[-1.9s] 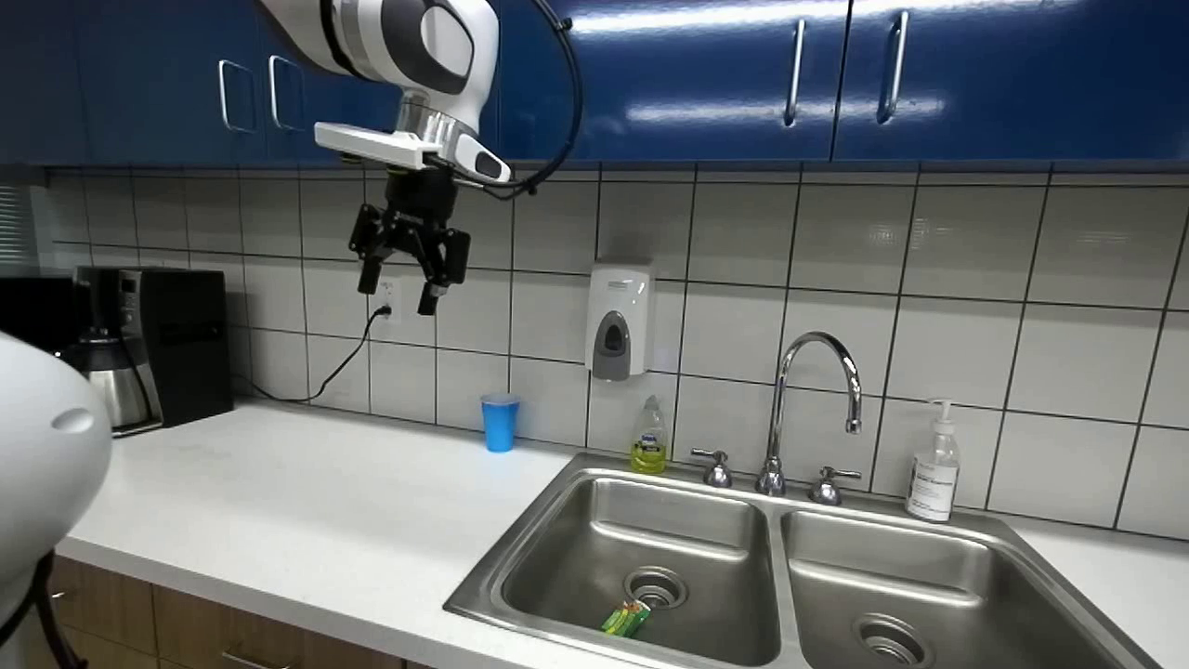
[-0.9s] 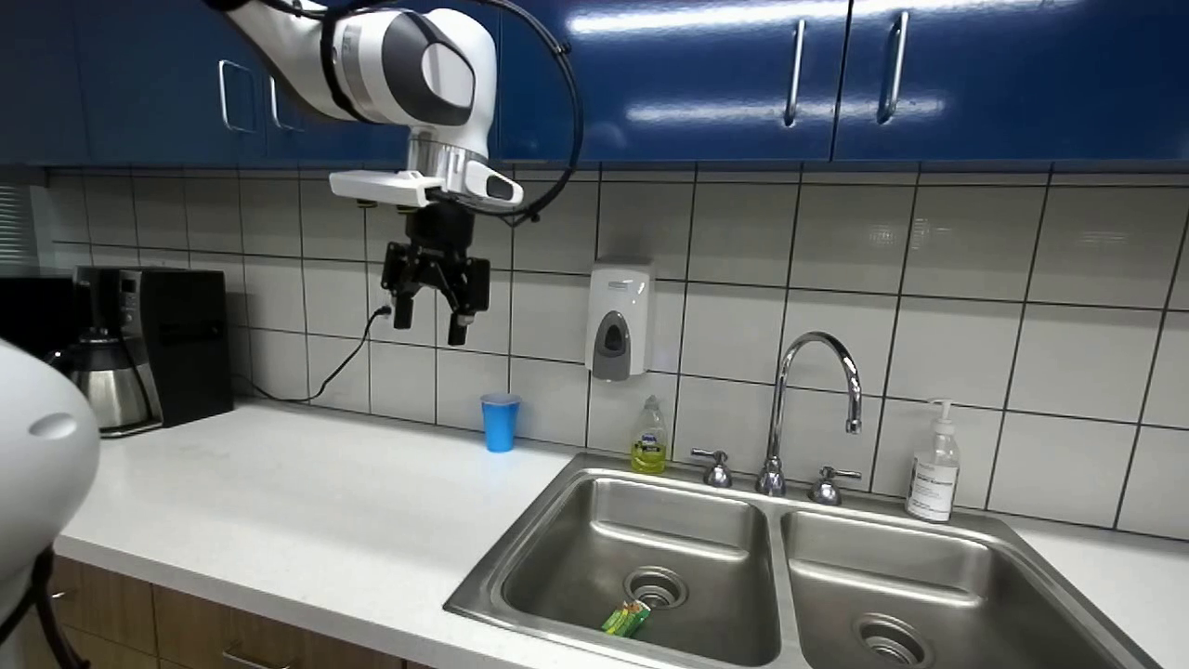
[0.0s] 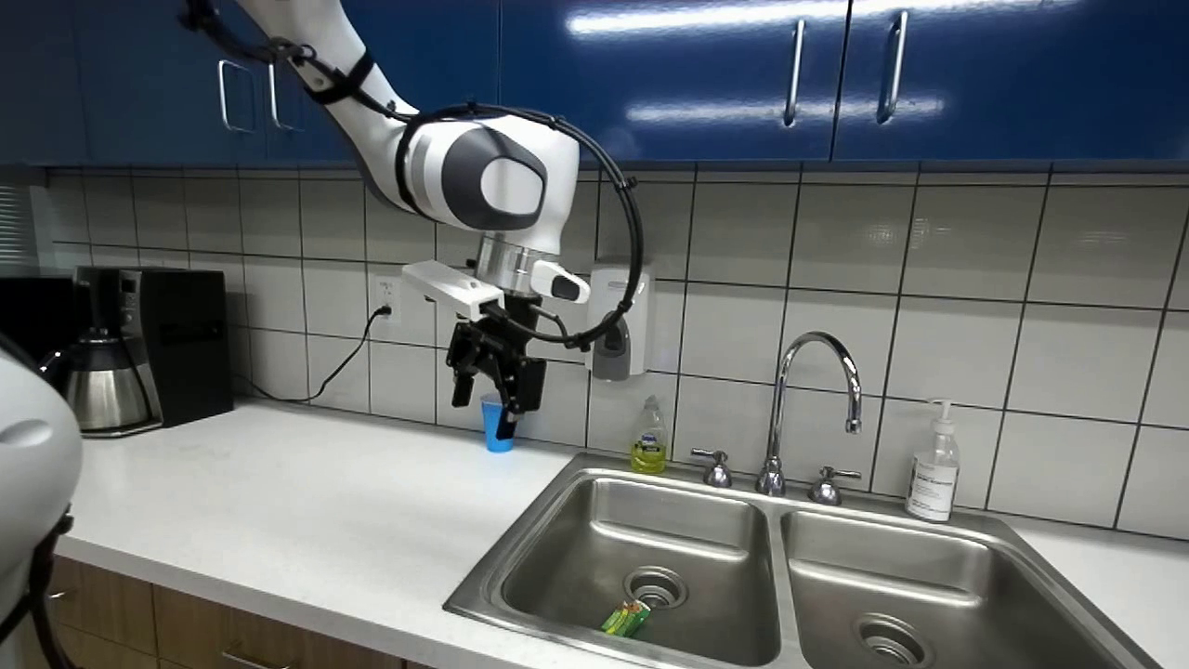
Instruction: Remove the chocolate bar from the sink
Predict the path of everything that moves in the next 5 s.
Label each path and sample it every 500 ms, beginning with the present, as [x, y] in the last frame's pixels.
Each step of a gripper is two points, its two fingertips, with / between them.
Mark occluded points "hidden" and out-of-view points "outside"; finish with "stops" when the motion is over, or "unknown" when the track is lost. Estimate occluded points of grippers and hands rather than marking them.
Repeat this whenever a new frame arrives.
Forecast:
gripper: [506, 438]/[462, 409] [562, 474]/[515, 443] [618, 483]/[569, 456] [644, 511]/[595, 484] [645, 509]/[597, 483] [627, 518]/[580, 493] [628, 543]/[581, 519] [653, 590]/[605, 561] [673, 609]/[622, 583] [660, 613]/[611, 590] [643, 624]/[594, 601]

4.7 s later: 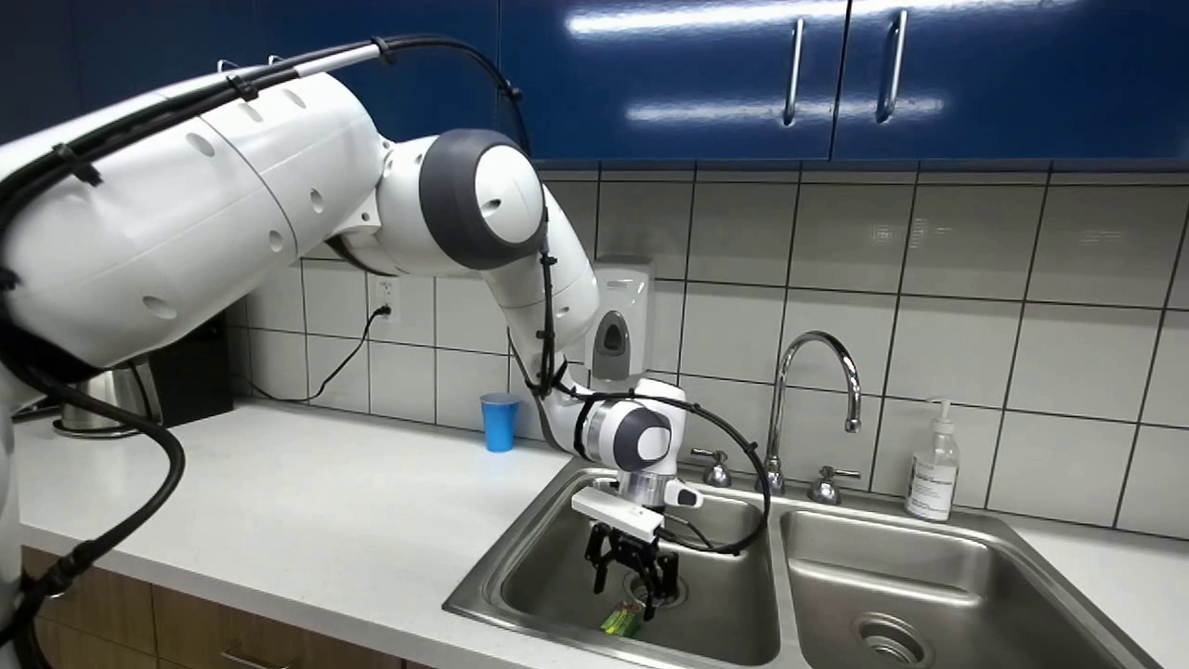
gripper: [649, 618]/[601, 595] [640, 628]/[592, 606] [643, 624]/[594, 604] [642, 627]/[594, 607] [643, 632]/[594, 612] [644, 627]/[595, 608] [644, 626]/[594, 606] [648, 632]/[597, 613] [643, 635]/[603, 620] [631, 636]/[612, 629] [631, 636]/[612, 628]

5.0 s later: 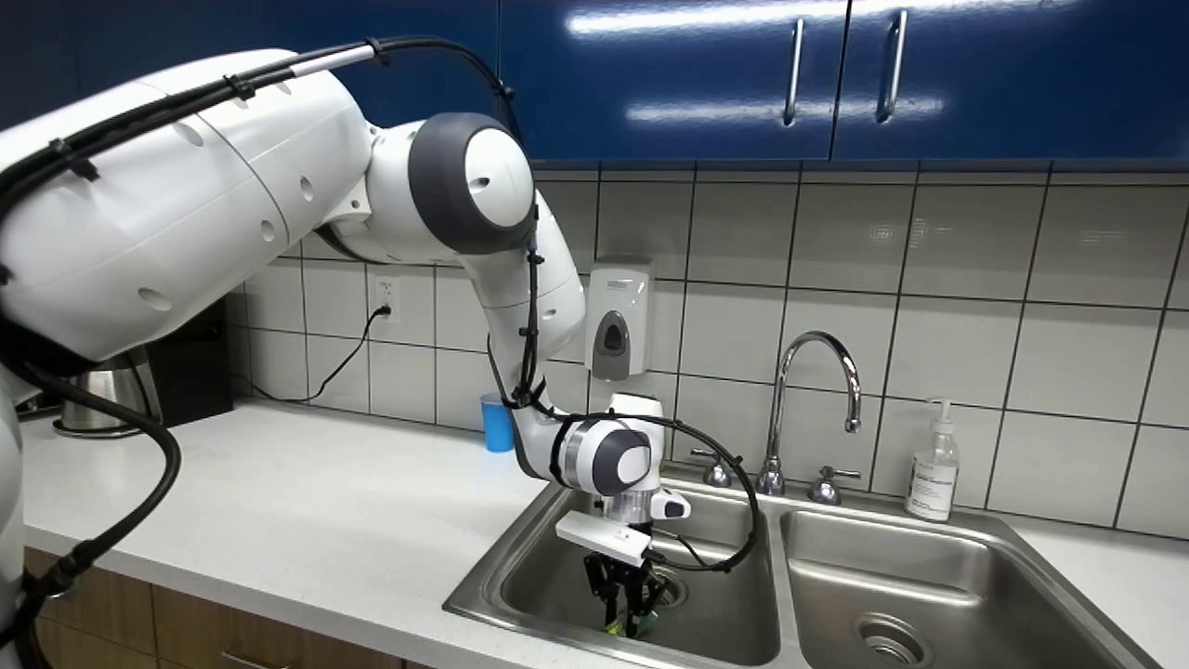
green wrapped chocolate bar: [628, 623] [633, 597] [632, 572] [619, 546] [576, 523] [515, 516] [470, 519] [461, 522] [452, 524] stops
gripper: [631, 636]/[612, 628] [639, 605]/[621, 598] [646, 574]/[628, 567] [630, 551]/[611, 545] [589, 521]/[570, 519] [526, 513]/[506, 513] [475, 516]/[455, 518] [462, 521]/[441, 524] [470, 523]/[423, 529] [477, 510]/[420, 517] [481, 499]/[424, 500]

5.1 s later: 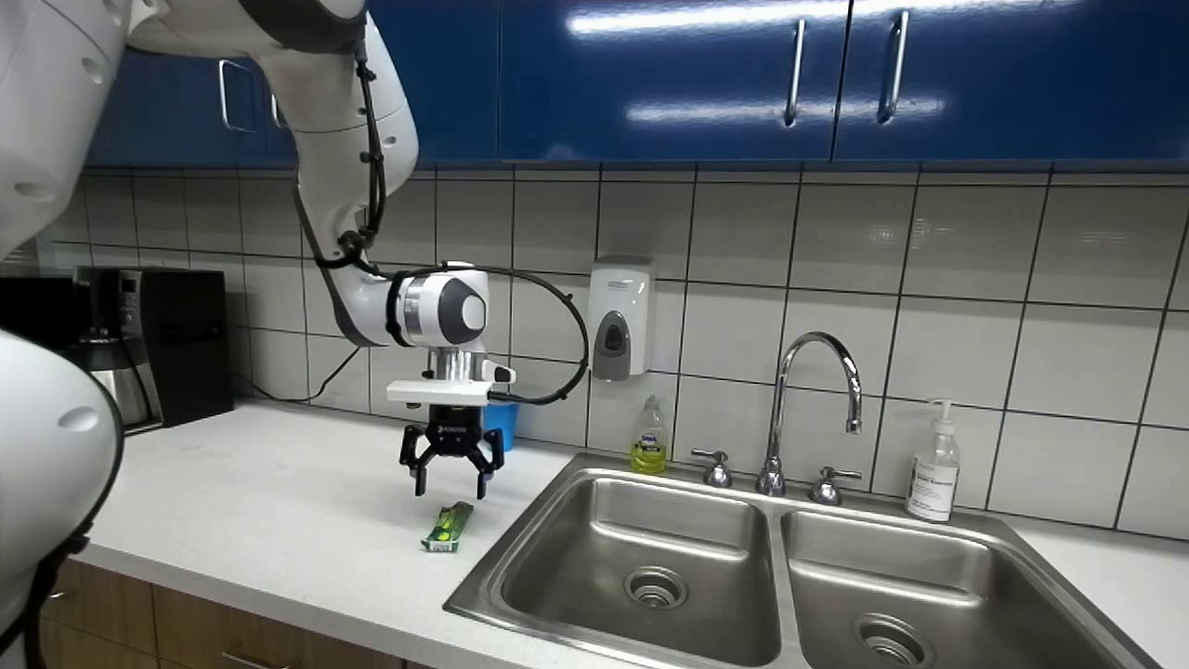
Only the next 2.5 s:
gripper: [480, 497]/[423, 495] [482, 486]/[427, 478] [477, 484]/[420, 475] [461, 484]/[401, 474] [454, 487]/[391, 475] [450, 490]/[387, 478]

